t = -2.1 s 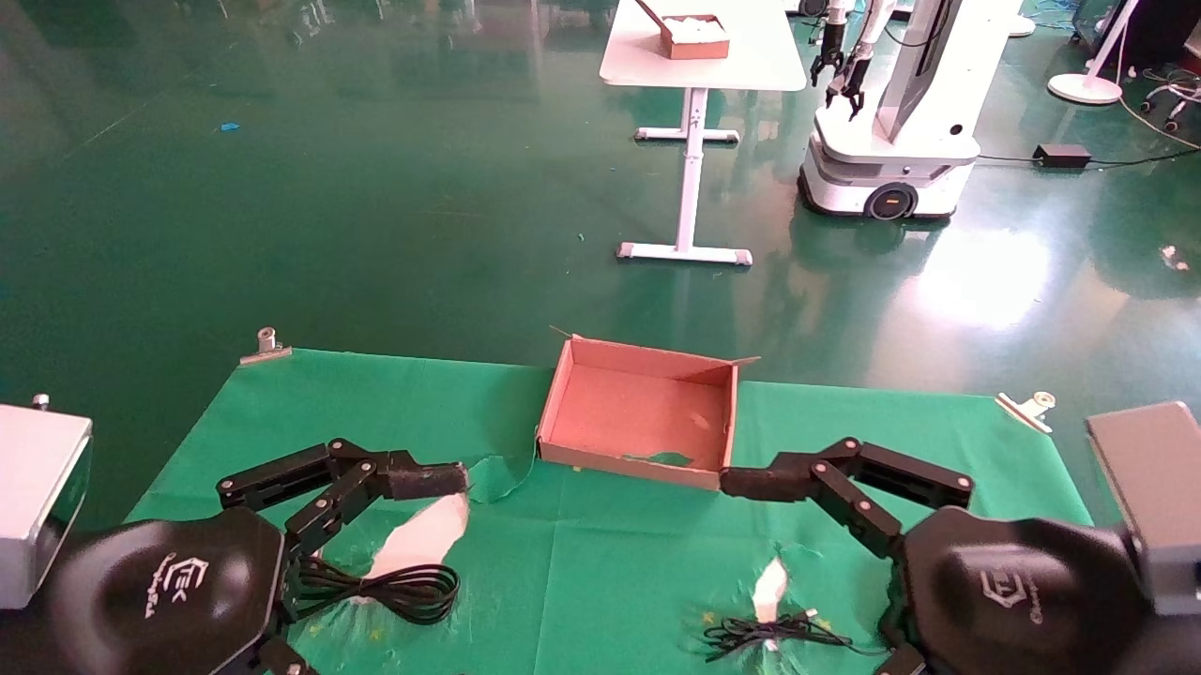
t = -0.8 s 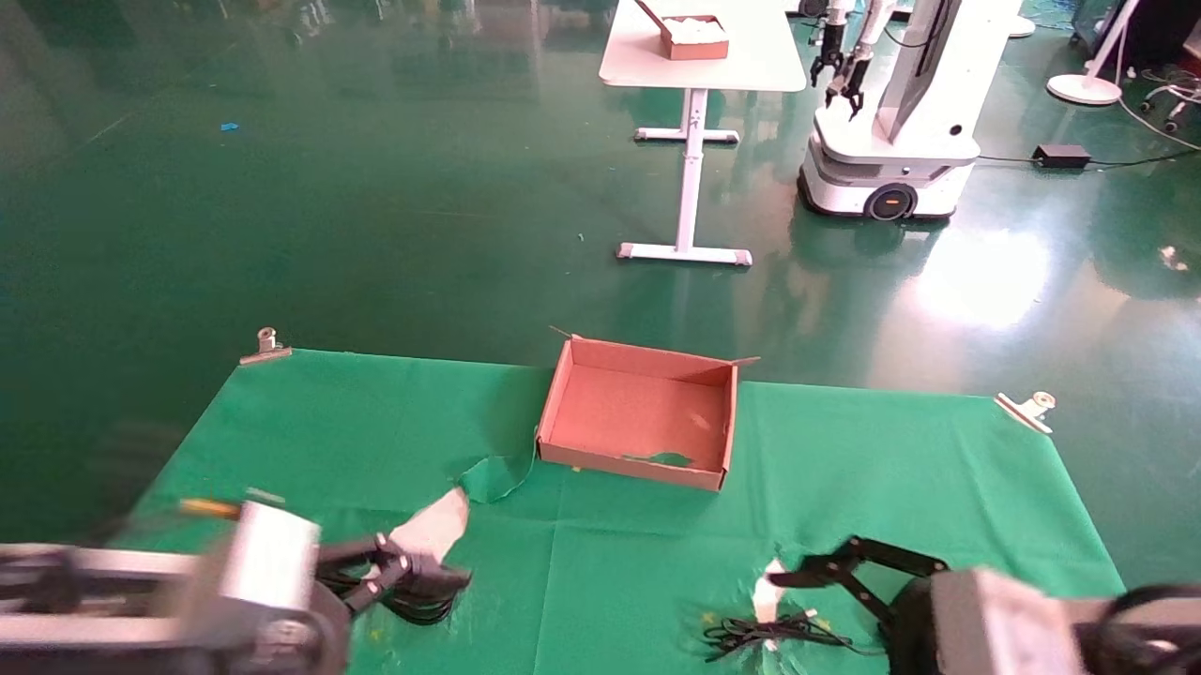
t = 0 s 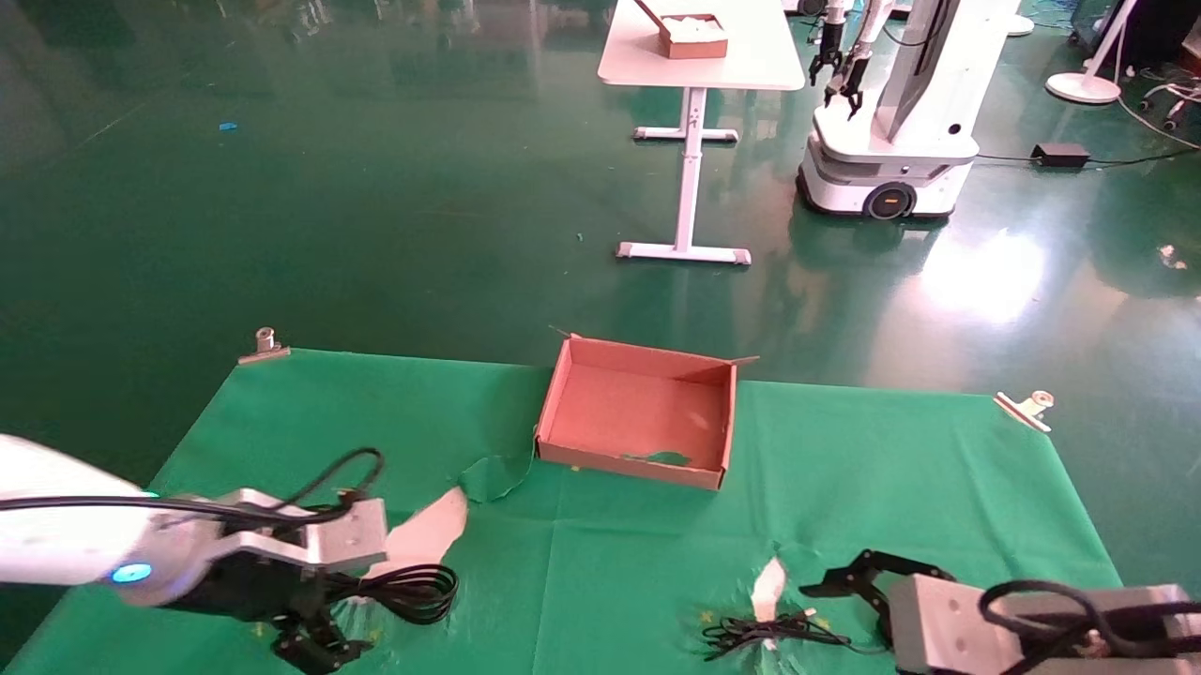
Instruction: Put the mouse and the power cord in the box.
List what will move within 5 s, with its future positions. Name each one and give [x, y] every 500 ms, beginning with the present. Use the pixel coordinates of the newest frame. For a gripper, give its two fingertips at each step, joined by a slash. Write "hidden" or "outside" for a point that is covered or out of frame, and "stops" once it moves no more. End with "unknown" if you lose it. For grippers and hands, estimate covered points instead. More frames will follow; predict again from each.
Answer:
coiled black power cord: [358, 594] [358, 594] [358, 594] [360, 593] [360, 589] [362, 581] [362, 567] [362, 564] [501, 439] [651, 399] [621, 424]
black wired mouse: [918, 624] [918, 624] [918, 624] [918, 624] [918, 624] [918, 624] [918, 624] [918, 624] [919, 549] [927, 383] [925, 444]
robot's left gripper: [374, 636]/[375, 554] [372, 603]/[373, 530] [375, 599]/[376, 529] [375, 598]/[377, 528] [375, 597]/[377, 529] [378, 588]/[380, 537] [381, 575]/[382, 551] [383, 552]/[383, 543] [535, 431]/[535, 422] [629, 409]/[630, 400] [617, 423]/[620, 412]
robot's right gripper: outside/[811, 589] outside/[830, 583] [824, 654]/[818, 564] [780, 633]/[775, 555] [779, 635]/[773, 559] [777, 630]/[773, 565] [772, 615]/[770, 580] [777, 582]/[777, 572] [837, 425]/[838, 419] [941, 318]/[944, 312] [971, 318]/[973, 311]

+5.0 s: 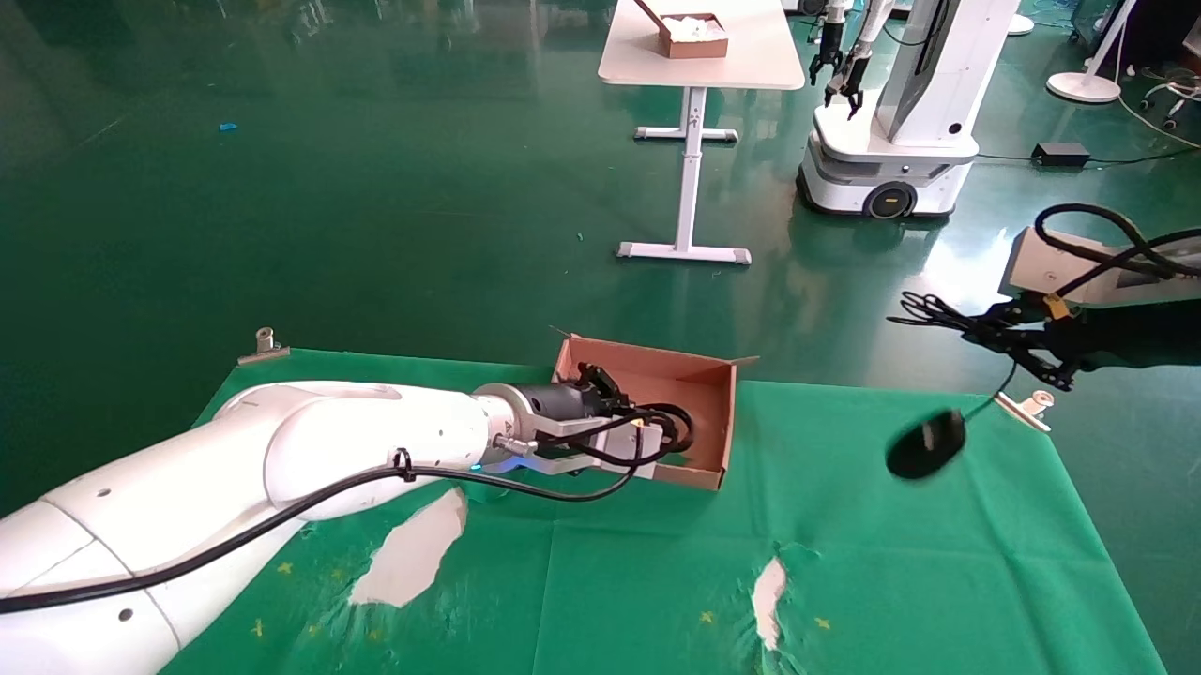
coiled black power cord: [621, 424] [628, 432] [635, 441] stops
black wired mouse: [925, 444] [837, 412] [748, 380] [634, 405] [645, 415] stops
robot's left gripper: [617, 423]/[620, 412] [577, 388]/[582, 360] [468, 405]/[469, 352] [448, 446]/[449, 380] [446, 450]/[447, 382] [451, 463]/[449, 395] [484, 538]/[471, 467] [525, 587]/[504, 507] [533, 609]/[512, 508] [467, 660]/[462, 503] outside/[441, 507]
robot's right gripper: [971, 318]/[973, 311] [901, 296]/[903, 290] [734, 260]/[735, 254] [641, 315]/[641, 309] [635, 348]/[635, 341] [637, 367]/[639, 346] [629, 430]/[645, 381] [632, 468]/[663, 397] [661, 512]/[693, 416] [725, 630]/[737, 475] [738, 657]/[745, 489]

